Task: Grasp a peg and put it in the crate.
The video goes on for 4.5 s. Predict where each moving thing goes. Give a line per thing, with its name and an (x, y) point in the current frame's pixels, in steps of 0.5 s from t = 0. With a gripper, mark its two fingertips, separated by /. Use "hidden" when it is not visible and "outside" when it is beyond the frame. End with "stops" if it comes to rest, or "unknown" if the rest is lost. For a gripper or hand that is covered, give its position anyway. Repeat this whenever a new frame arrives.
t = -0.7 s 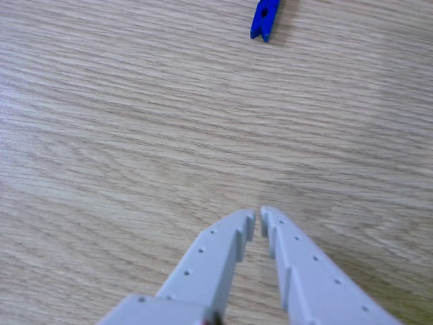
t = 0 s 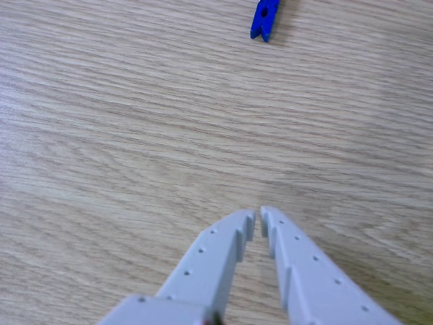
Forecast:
blue clothes peg: (270, 0) (262, 0) (237, 107) (231, 188) (237, 201) (241, 207) (250, 201) (249, 201) (245, 215) (216, 280)
white two-finger gripper: (252, 211)/(265, 208) (252, 212)/(265, 209) (253, 217)/(266, 212) (219, 212)/(266, 212) (198, 207)/(266, 210) (209, 207)/(266, 209) (231, 209)/(267, 209) (231, 209)/(266, 208) (229, 209)/(267, 209) (216, 209)/(265, 208)

